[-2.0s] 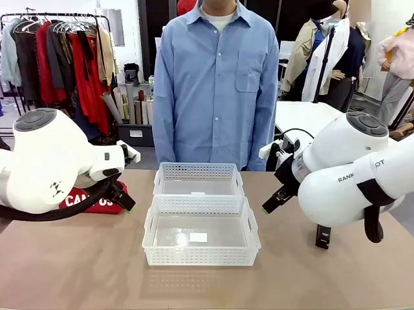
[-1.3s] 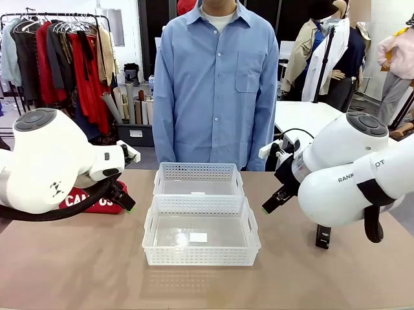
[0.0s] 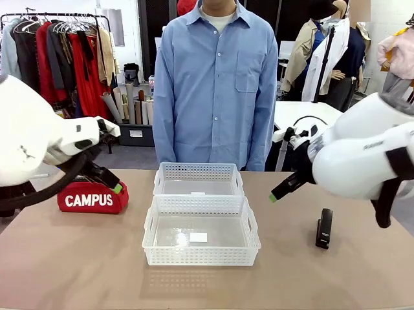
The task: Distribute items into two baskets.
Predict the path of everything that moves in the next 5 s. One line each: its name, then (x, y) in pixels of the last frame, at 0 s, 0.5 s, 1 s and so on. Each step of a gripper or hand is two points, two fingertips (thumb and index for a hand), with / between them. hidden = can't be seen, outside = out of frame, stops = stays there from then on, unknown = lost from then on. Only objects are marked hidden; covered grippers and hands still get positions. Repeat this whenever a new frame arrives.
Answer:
hand on the left: outside outside outside outside (190, 134)/(188, 143) (175, 95)/(174, 105) (158, 116)/(149, 126) (142, 137)/(124, 146) (129, 154)/(105, 163) (130, 154)/(106, 163) (134, 151)/(111, 160)
robot's left gripper: (123, 194)/(102, 184) (81, 168)/(63, 159) (51, 155)/(37, 147) (39, 153)/(29, 146) (39, 147)/(30, 141) (38, 147)/(29, 141) (38, 149)/(29, 142) (38, 149)/(29, 142) (38, 149)/(29, 142) (54, 148)/(47, 141) (73, 151)/(71, 142)
robot's right gripper: (297, 191)/(277, 202) (330, 167)/(312, 174) (358, 151)/(340, 155) (383, 146)/(368, 146) (396, 140)/(383, 138) stops

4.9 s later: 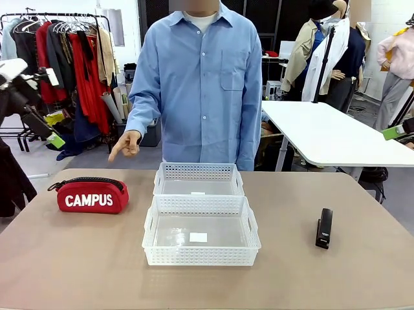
hand on the left: (133, 152)/(109, 161) (138, 149)/(116, 157) (139, 148)/(117, 157) (139, 148)/(117, 157) (138, 147)/(117, 156) (137, 146)/(118, 155) (144, 149)/(128, 157) (163, 159)/(153, 165) outside outside outside
robot's left gripper: (71, 151)/(67, 143) (76, 156)/(79, 147) (80, 158)/(89, 148) (84, 168)/(96, 157) (84, 182)/(97, 171) (84, 194)/(97, 184) (86, 202)/(99, 191) (91, 204)/(102, 193) (95, 204)/(100, 199) stops

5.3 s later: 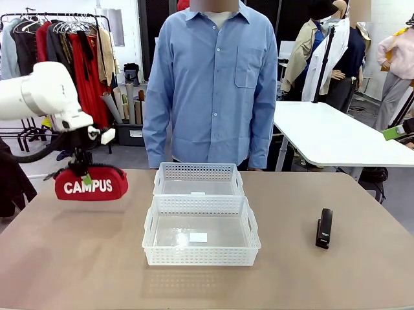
red CAMPUS pencil case: (91, 183) (79, 153) (62, 135) (57, 139) (58, 139) (58, 139) (58, 139) (58, 139) (58, 139) (58, 139) (72, 136)
hand on the left: outside outside outside outside (196, 139)/(198, 145) (212, 114)/(209, 119) (210, 122)/(204, 129) (208, 130)/(199, 138) (207, 135)/(197, 144) stops
robot's left gripper: (96, 190)/(97, 190) (85, 158)/(86, 157) (68, 143)/(69, 143) (65, 147)/(66, 147) (66, 147)/(67, 146) (66, 147)/(67, 146) (66, 147)/(67, 146) (66, 147)/(67, 146) (66, 147)/(67, 146) (66, 147)/(67, 147) (81, 139)/(82, 139)

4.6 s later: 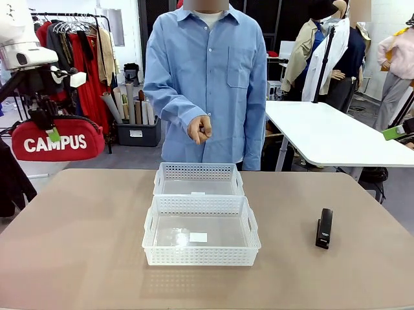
red CAMPUS pencil case: (58, 139) (75, 135) (96, 137) (117, 144) (121, 147) (109, 145) (98, 145) (87, 144) (78, 144) stops
hand on the left: (209, 136)/(199, 144) (210, 137)/(199, 145) (210, 138)/(199, 146) (208, 138)/(198, 146) (209, 119)/(196, 118) (211, 76)/(193, 55) (212, 61)/(192, 33) (211, 66)/(193, 39) (211, 70)/(195, 44) (214, 106)/(198, 97) (212, 160)/(197, 176)
robot's left gripper: (67, 147)/(68, 146) (85, 139)/(86, 138) (103, 145)/(104, 144) (122, 153)/(123, 152) (137, 158)/(138, 157) (135, 160)/(135, 159) (83, 149)/(84, 148) (85, 154)/(86, 153) stops

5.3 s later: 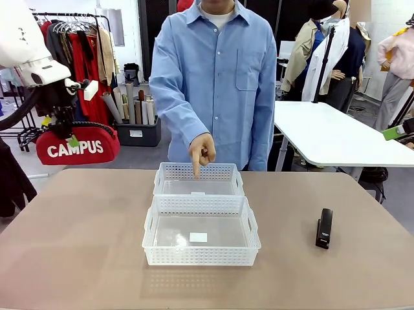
red CAMPUS pencil case: (78, 144) (79, 145) (85, 155) (92, 168) (99, 181) (118, 189) (140, 194) (160, 195) (177, 200) (187, 207) (193, 216)
robot's left gripper: (84, 152)/(85, 151) (85, 153)/(85, 152) (86, 165)/(87, 163) (86, 188)/(87, 187) (101, 189)/(102, 187) (126, 197)/(126, 195) (143, 201)/(144, 200) (166, 200)/(166, 199) (182, 205)/(182, 203) (193, 216)/(193, 214) (199, 223)/(199, 222)

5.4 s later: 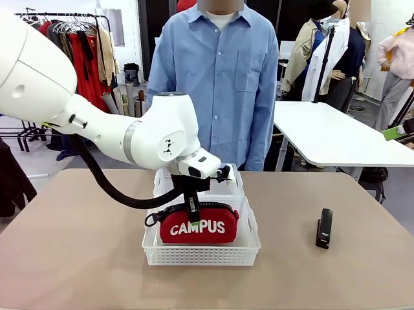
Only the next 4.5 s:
robot's left gripper: (202, 229)/(202, 227) (204, 233)/(203, 229) (205, 234)/(203, 219) (197, 228)/(196, 206) (195, 228)/(195, 207) (195, 228)/(196, 207) (195, 228)/(196, 207) (176, 199)/(174, 180) (123, 170)/(121, 154) (88, 157)/(83, 145)

